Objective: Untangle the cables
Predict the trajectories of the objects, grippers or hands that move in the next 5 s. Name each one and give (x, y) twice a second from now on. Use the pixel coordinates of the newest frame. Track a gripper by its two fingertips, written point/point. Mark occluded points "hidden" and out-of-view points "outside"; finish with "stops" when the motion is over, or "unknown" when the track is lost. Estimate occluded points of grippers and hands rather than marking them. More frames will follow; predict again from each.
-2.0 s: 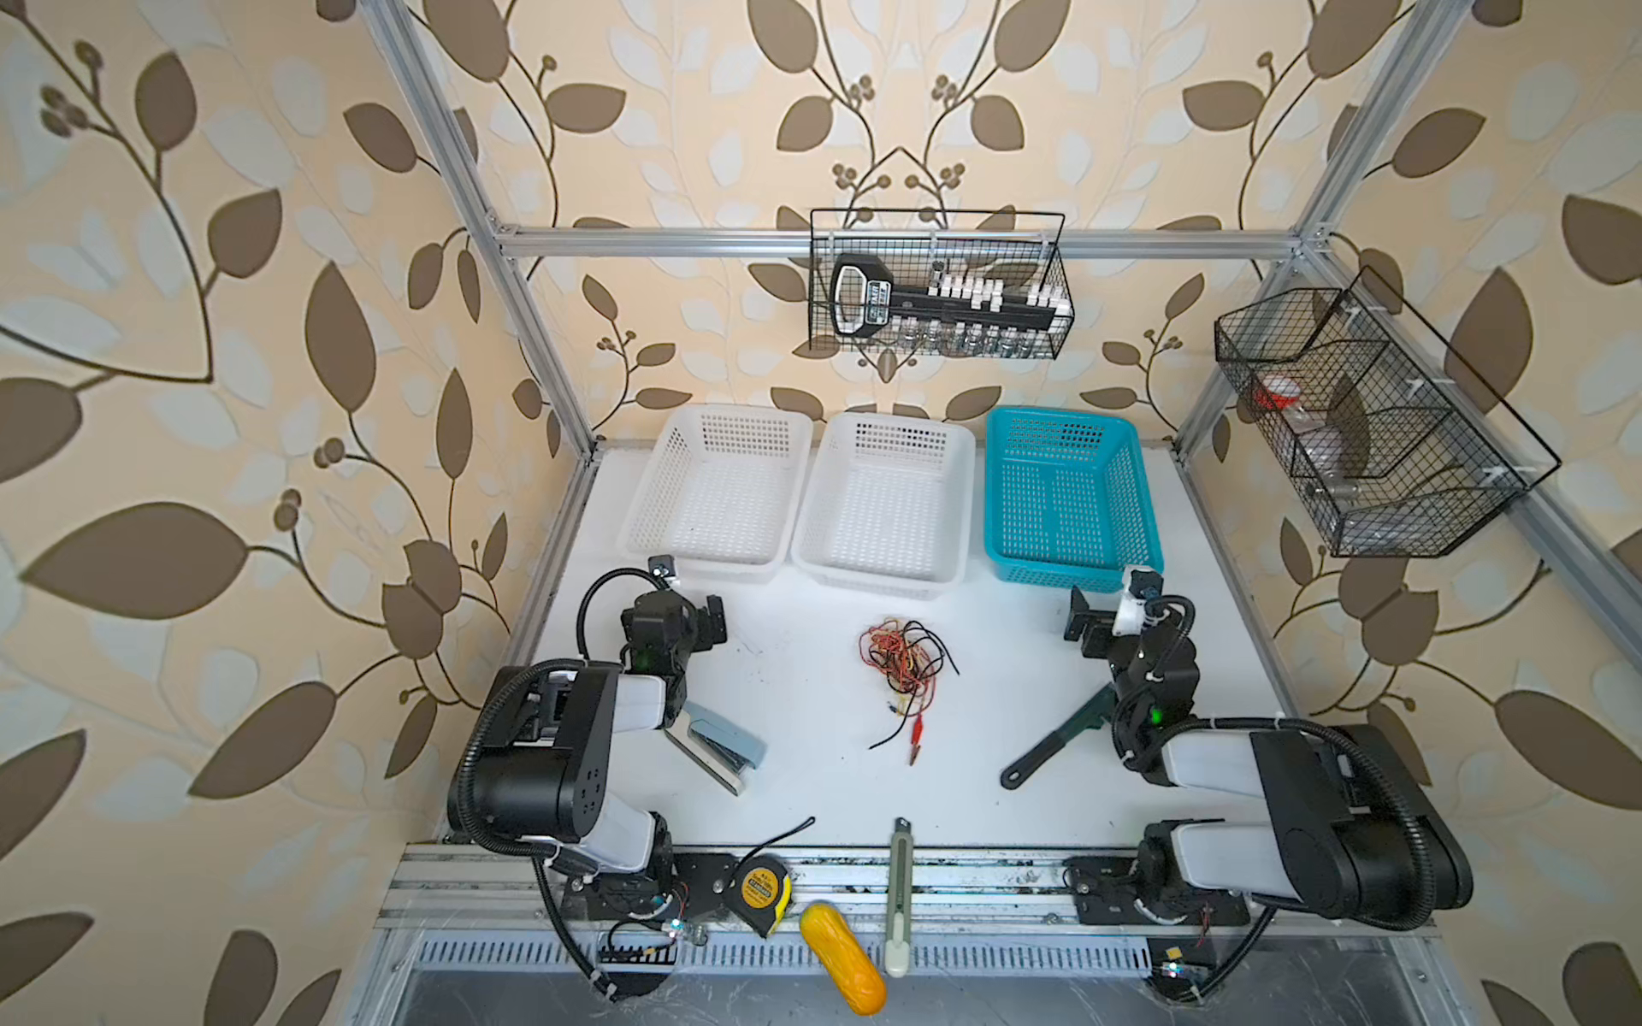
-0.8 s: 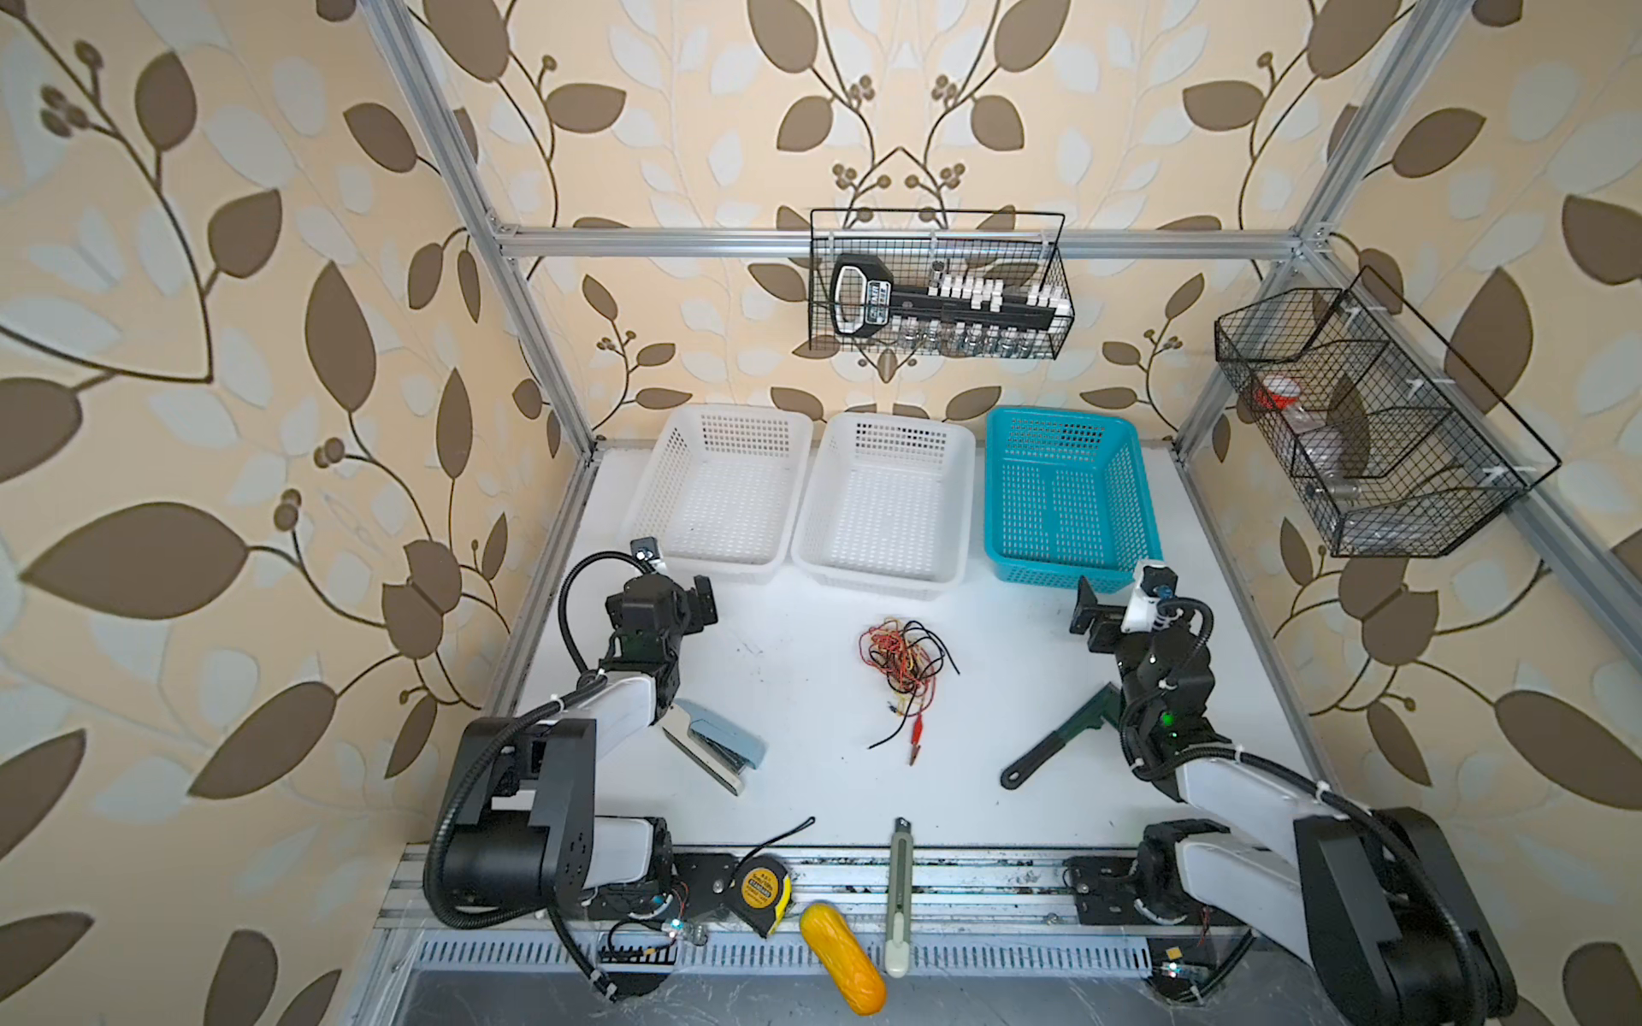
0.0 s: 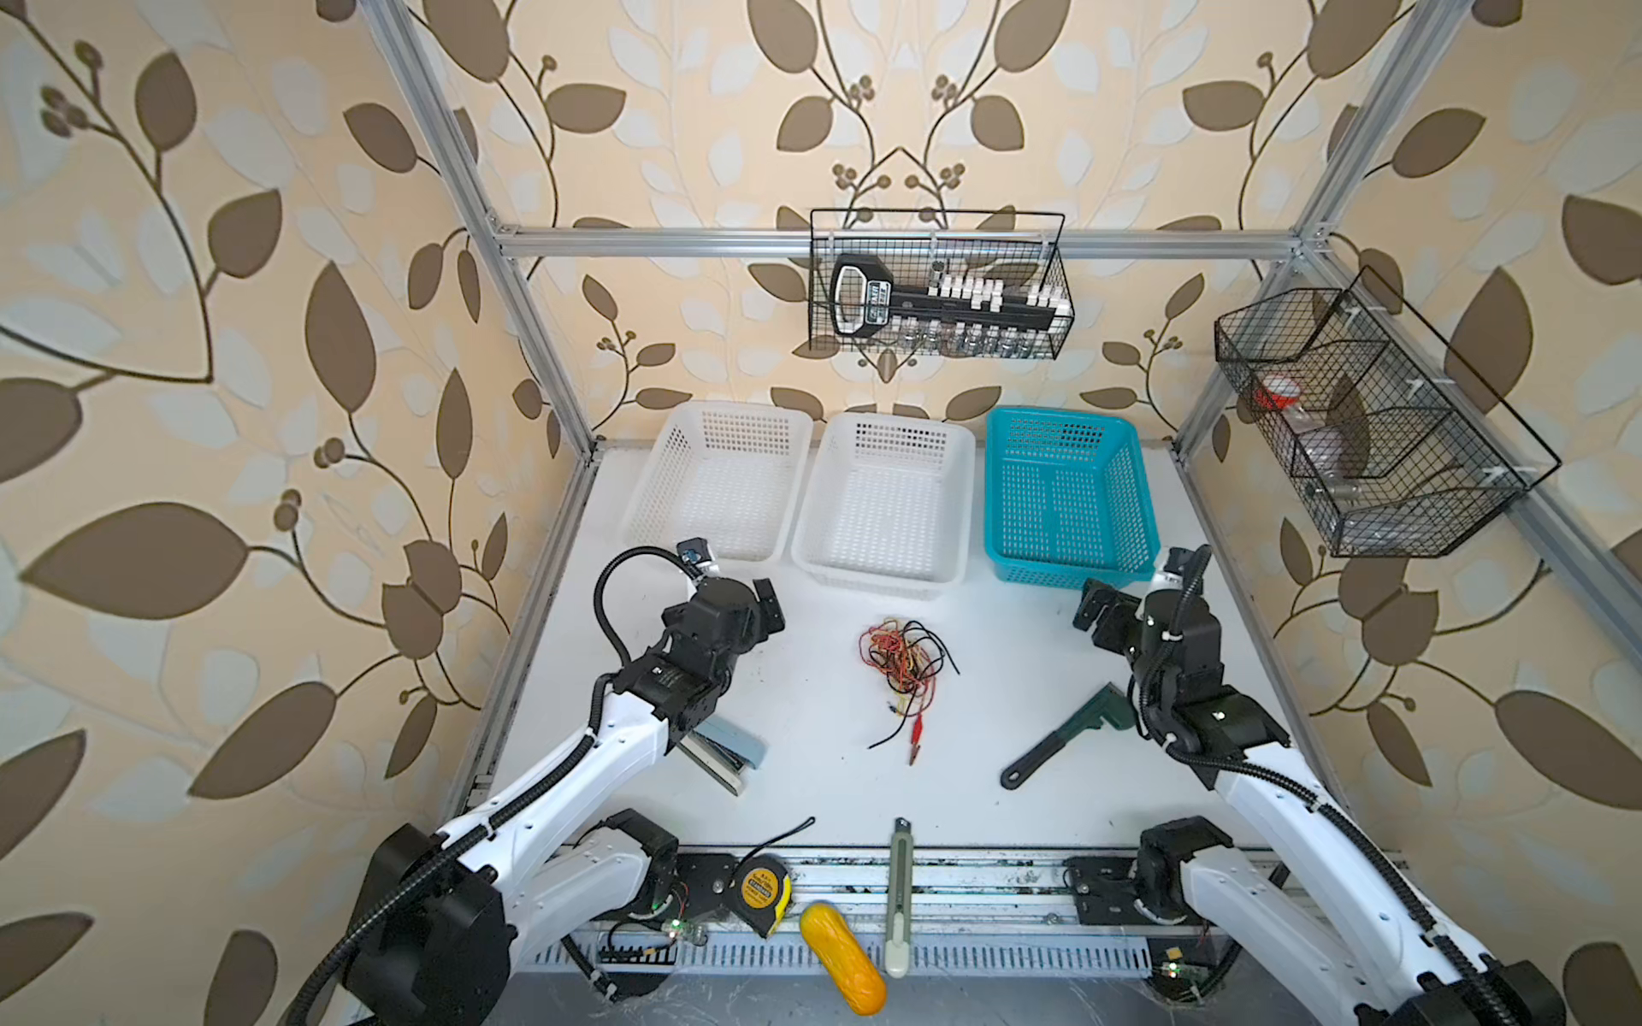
black cable: (919, 672) (919, 672) (919, 672) (919, 672) (919, 672) (915, 663) (908, 644) (908, 643) (900, 636) stops
left gripper: (767, 580)/(752, 593) (836, 629)/(818, 628) (860, 638)/(843, 633) (871, 635)/(855, 630) (873, 632)/(858, 627) (873, 631)/(857, 625) (870, 630)/(852, 623) (871, 618)/(853, 617) (892, 615)/(875, 608) (884, 608)/(872, 603) (875, 600)/(870, 598)
right gripper: (1088, 582)/(1108, 590) (996, 631)/(1014, 629) (940, 646)/(957, 639) (921, 642)/(936, 633) (934, 635)/(947, 623) (924, 621)/(932, 612) (908, 590)/(913, 585) (905, 587)/(910, 582) (889, 581)/(895, 573) (913, 604)/(932, 591) (936, 626)/(970, 608)

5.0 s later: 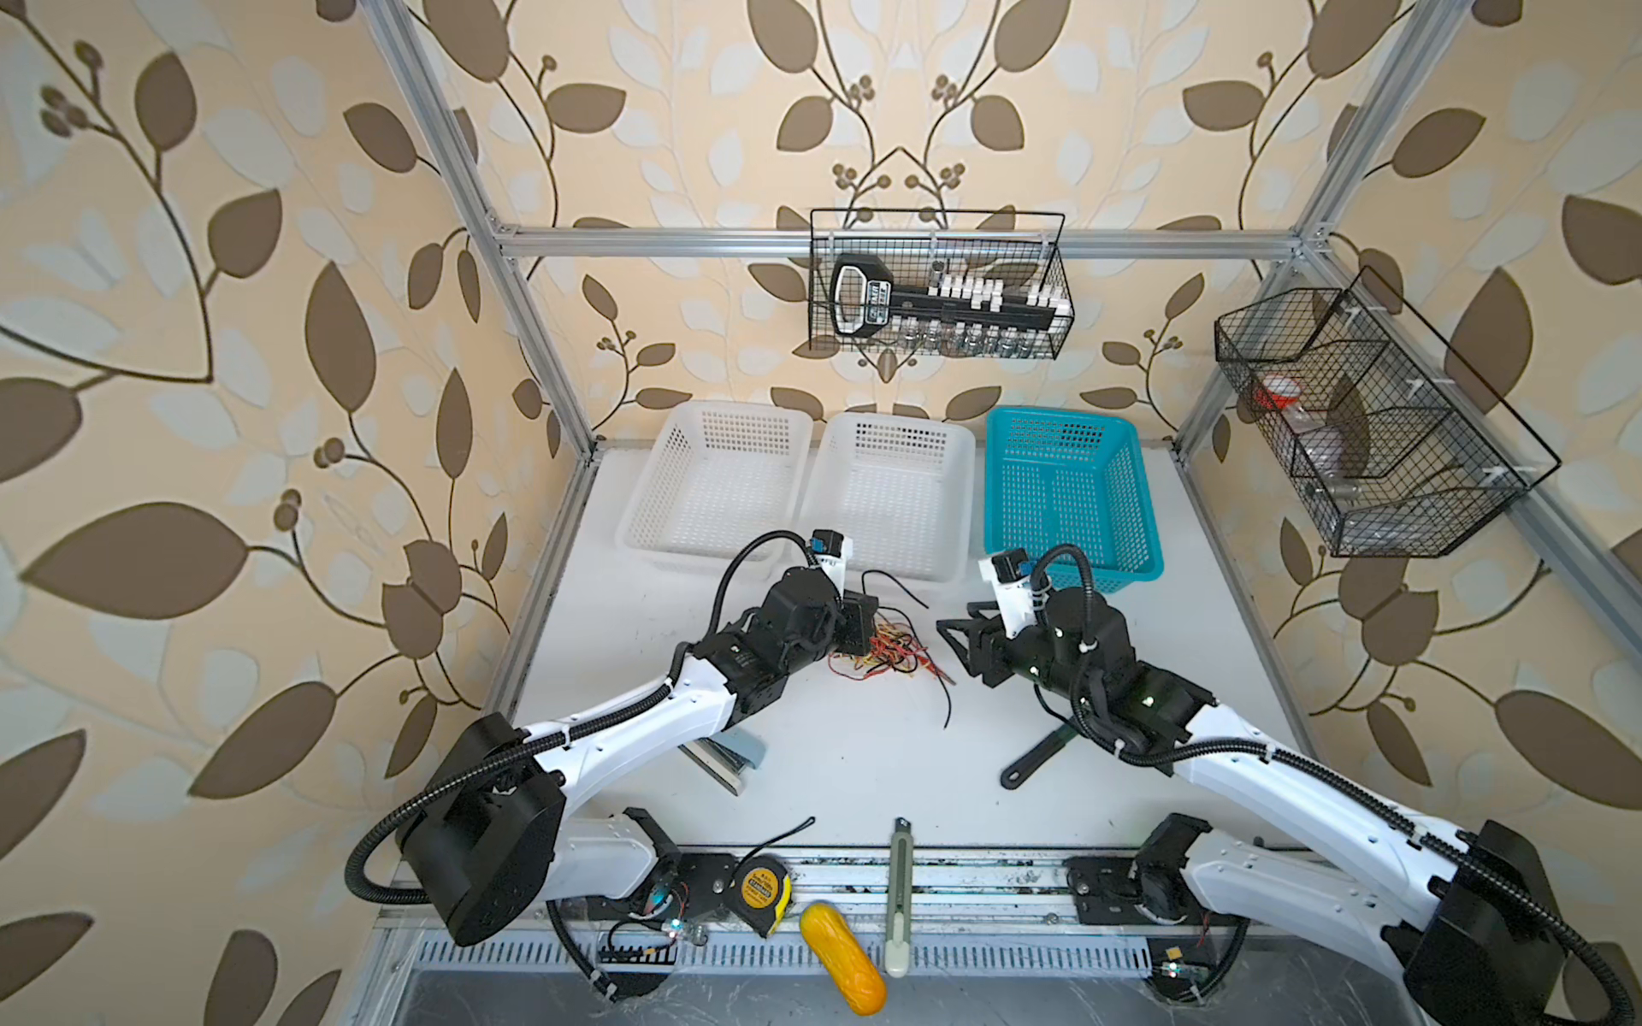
right gripper: (936, 626)/(970, 608) (912, 657)/(938, 637) (895, 647)/(922, 630) (896, 652)/(913, 637) (907, 644)/(917, 633) (904, 637)/(917, 626) (889, 640)/(908, 626) (875, 643)/(898, 626) (866, 635)/(887, 619) (882, 614)/(896, 603) (881, 602)/(889, 594)

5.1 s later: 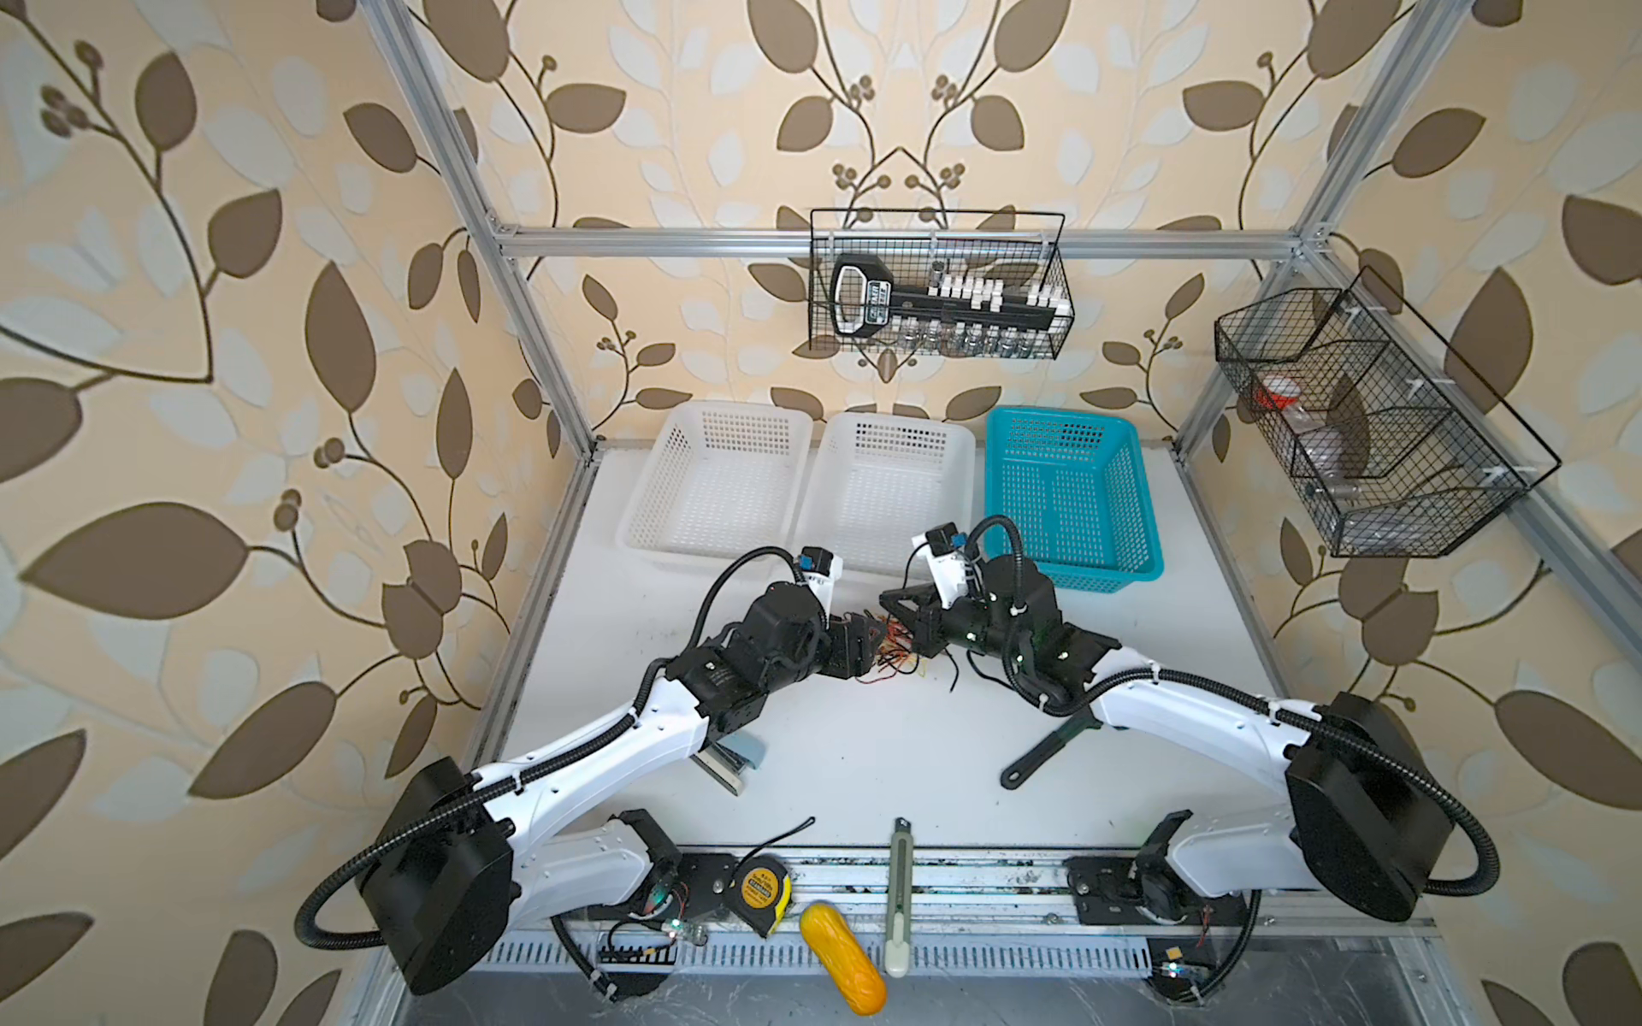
black cable: (911, 623) (911, 618) (917, 607) (928, 594) (939, 582) (980, 572) (1022, 568) (1055, 563) (1066, 554) (1112, 538) (1128, 501)
yellow cable: (890, 644) (894, 636) (894, 629) (891, 627) (888, 624) (867, 637) stops
left gripper: (885, 626)/(865, 613) (884, 630)/(866, 618) (881, 630)/(869, 621) (868, 633)/(859, 625) (854, 636)/(849, 630) (836, 642)/(831, 637) stops
right gripper: (880, 600)/(888, 593) (879, 595)/(884, 589) (899, 579)/(905, 574) (941, 563)/(946, 558) (982, 547)/(987, 542) (1054, 530)/(1059, 525) (1132, 524)/(1137, 519) (1176, 492)/(1181, 487) (1146, 467)/(1151, 462) (1143, 444)/(1148, 439) (1143, 395)/(1148, 390)

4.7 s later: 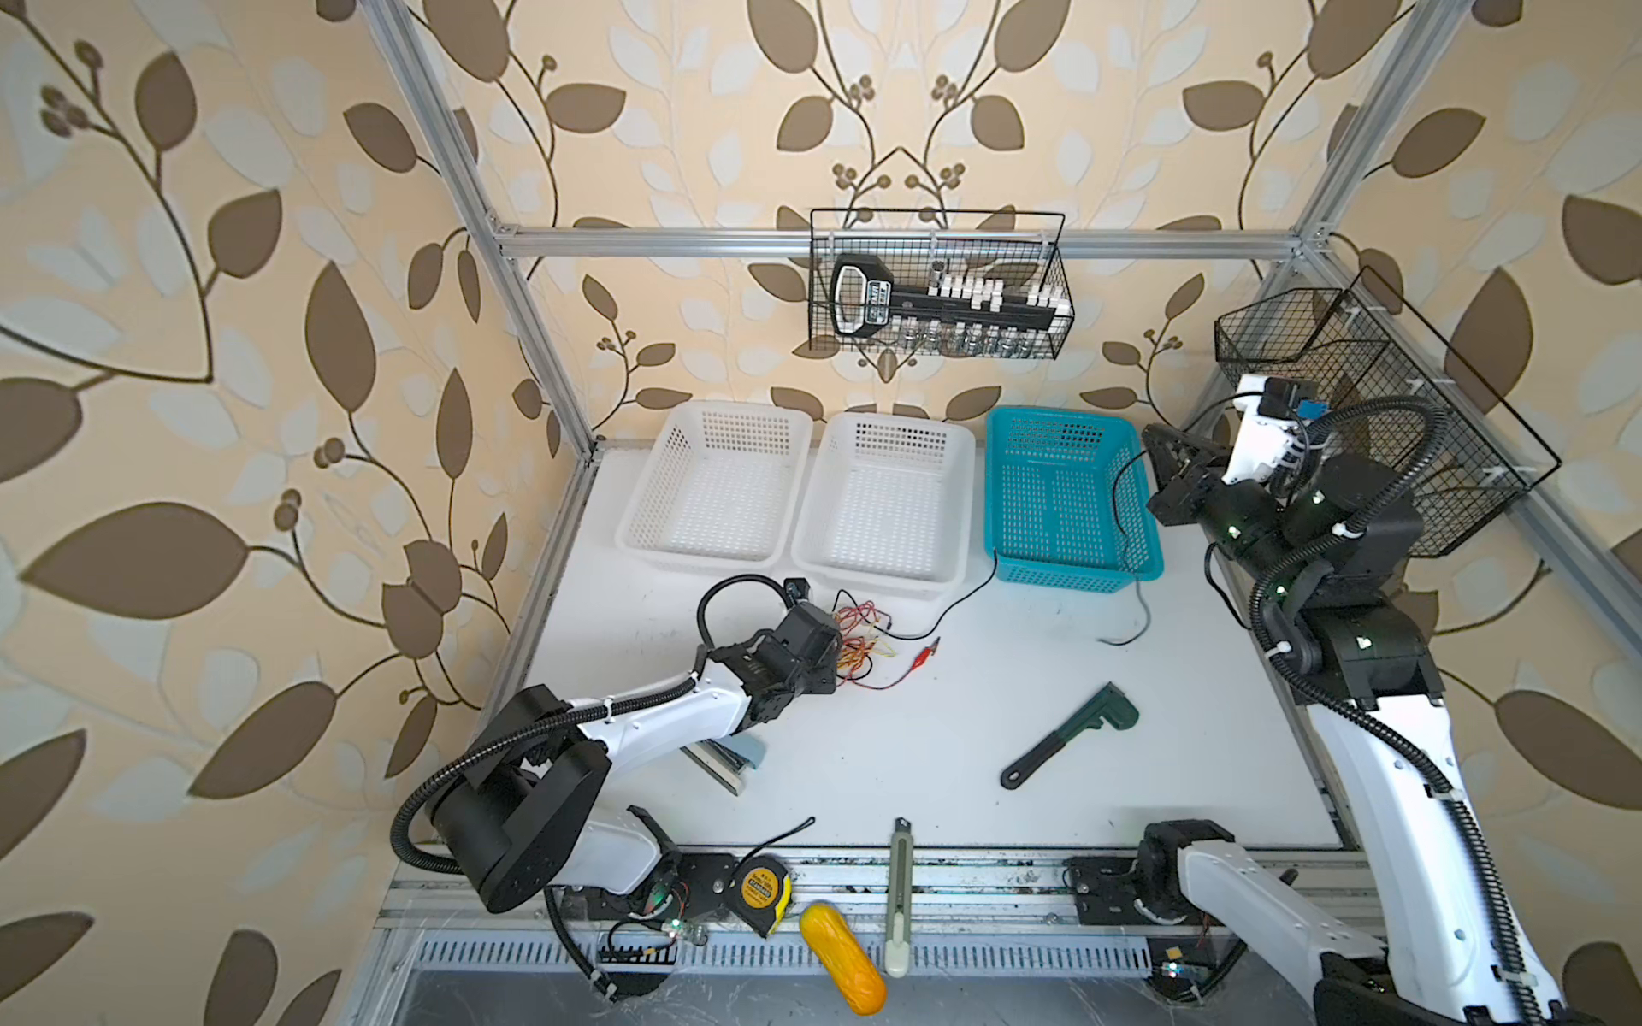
black cable: (1134, 531) (1122, 475) (1104, 454) (1073, 514) (1058, 523) stops
right gripper: (1142, 433)/(1147, 428) (1145, 361)/(1150, 356) (1136, 339)/(1142, 334) (1095, 446)/(1101, 441) (1054, 503)/(1061, 498) (1043, 505)/(1057, 494) (1036, 514)/(1057, 496) (1043, 541)/(1061, 526) (1055, 584)/(1068, 573) (1022, 612)/(1036, 594) (967, 637)/(988, 614)

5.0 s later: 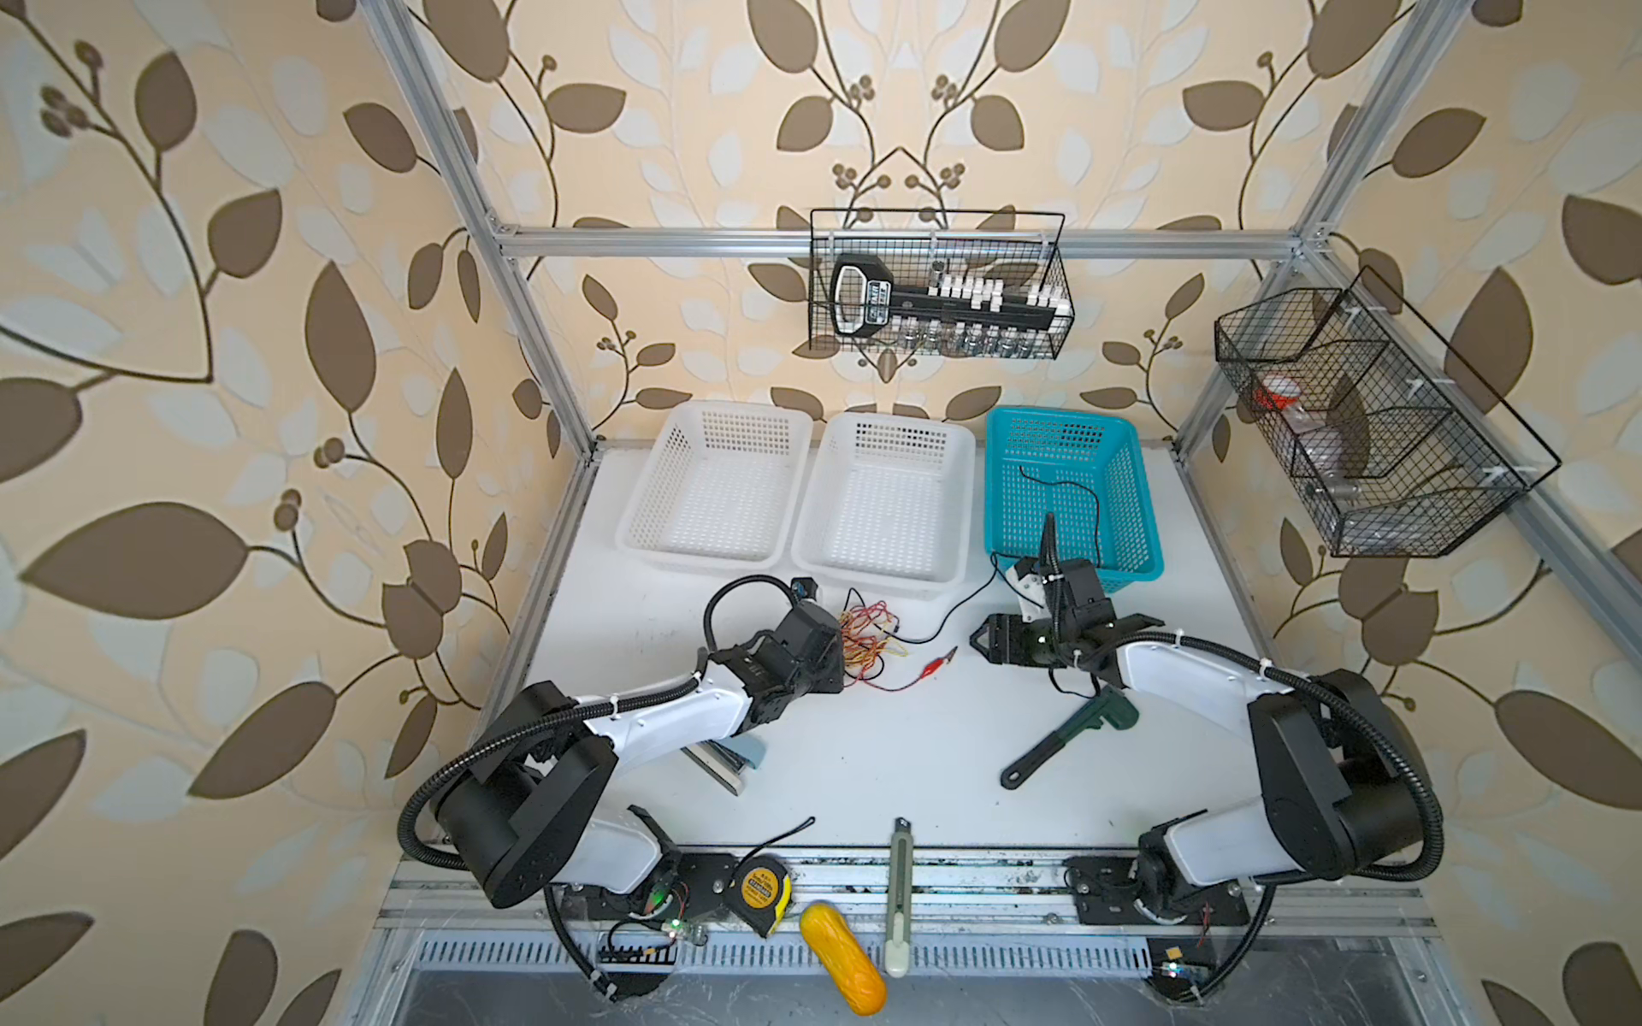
red cable with alligator clip: (870, 646) (870, 646) (870, 646) (870, 646) (871, 645) (876, 637) (889, 634) (899, 636) (904, 633) (895, 631) (878, 634)
yellow cable: (862, 641) (862, 641) (862, 641) (862, 641) (864, 640) (874, 634) (889, 629) (903, 628) (909, 627) (900, 621) (880, 623)
left gripper: (842, 641)/(836, 636) (842, 641)/(836, 636) (842, 641)/(836, 636) (842, 641)/(836, 636) (842, 641)/(836, 636) (842, 641)/(836, 636) (855, 639)/(850, 634) (870, 639)/(865, 634) (876, 637)/(871, 632) (867, 632)/(862, 626) (847, 633)/(842, 628)
right gripper: (970, 639)/(990, 616) (934, 610)/(960, 598) (971, 579)/(993, 567) (1009, 548)/(1027, 535) (1025, 536)/(1042, 523) (956, 598)/(980, 583) (933, 619)/(958, 606) (930, 614)/(949, 593) (934, 608)/(947, 588) (949, 581)/(957, 571) (1001, 557)/(1008, 551)

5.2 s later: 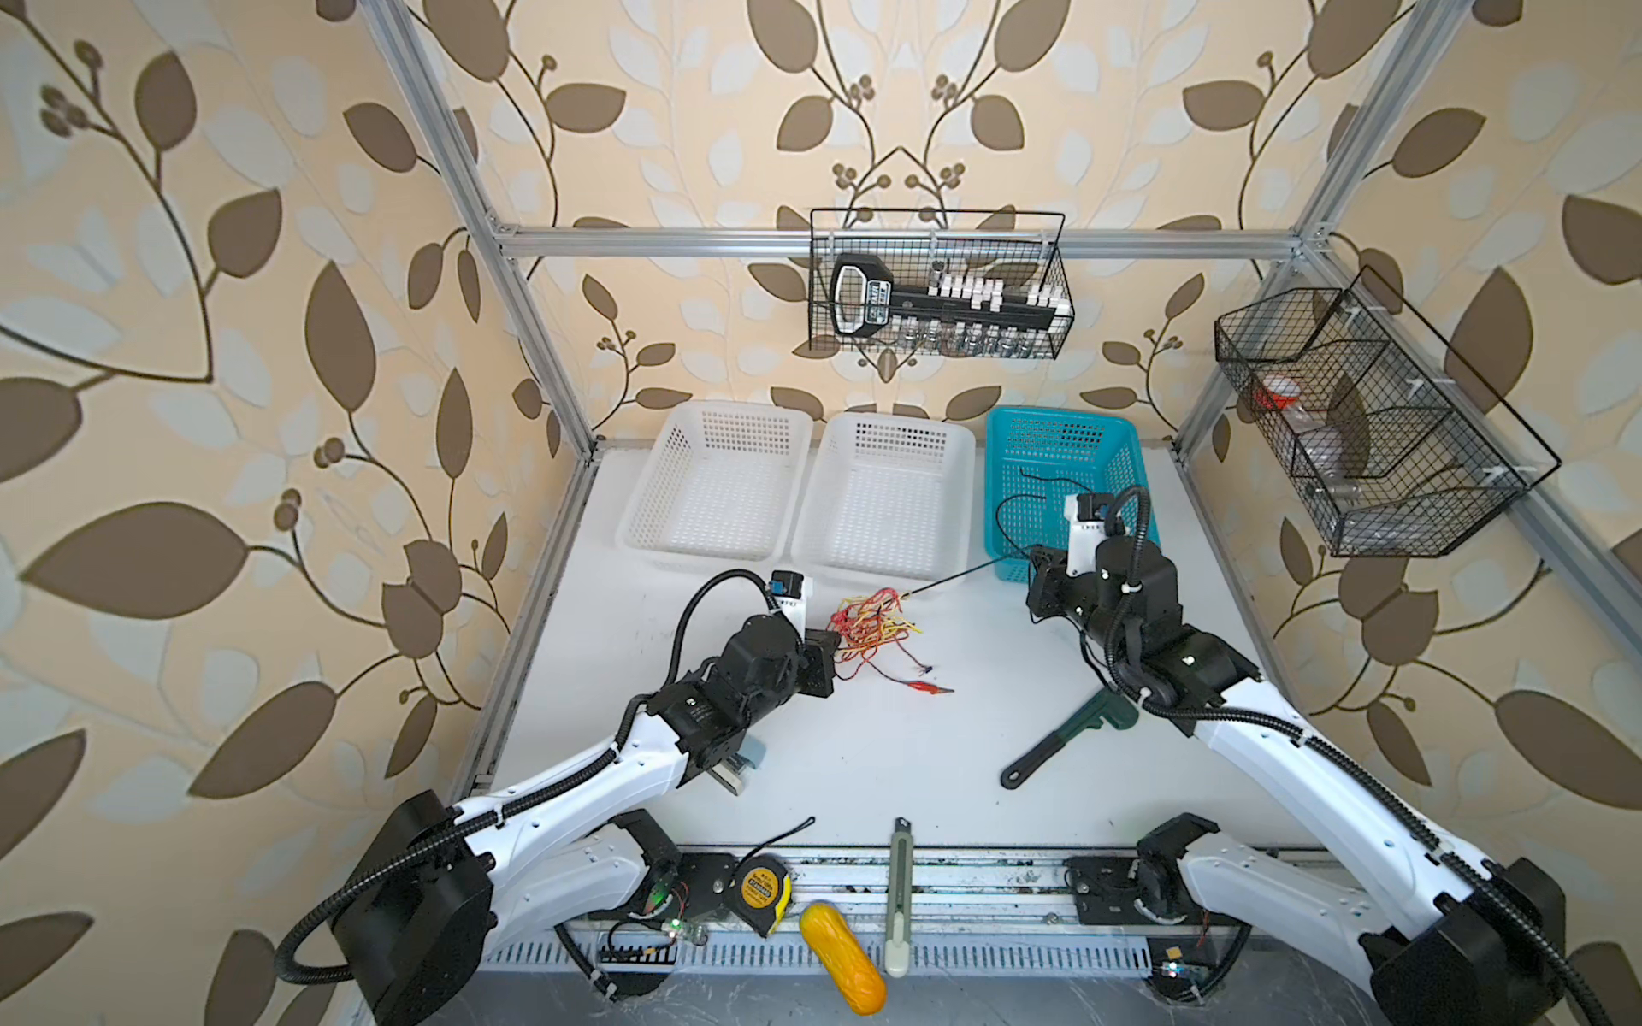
black cable: (942, 595) (970, 580) (1065, 534) (1031, 487) (1063, 474) (1050, 500) (1036, 518) stops
red cable with alligator clip: (872, 636) (867, 639) (836, 649) (836, 649) (836, 649) (837, 649) (839, 649) (839, 649) (844, 646) (867, 646) (877, 649)
yellow cable: (872, 626) (865, 628) (831, 644) (831, 644) (833, 644) (835, 644) (836, 644) (836, 644) (844, 641) (867, 639) (877, 639)
left gripper: (839, 636)/(834, 631) (834, 634)/(829, 628) (798, 646)/(793, 641) (800, 646)/(795, 641) (803, 646)/(798, 641) (804, 646)/(799, 641) (806, 646)/(800, 641) (806, 646)/(800, 641) (811, 644)/(806, 639) (834, 646)/(829, 641) (844, 649)/(839, 644)
right gripper: (1031, 551)/(1036, 546) (1065, 539)/(1070, 534) (1124, 500)/(1129, 495) (1093, 439)/(1098, 433) (1118, 407)/(1123, 402) (1077, 457)/(1083, 452) (1037, 497)/(1047, 490) (1031, 505)/(1047, 490) (1034, 518)/(1049, 503) (921, 580)/(952, 564) (893, 603)/(924, 585)

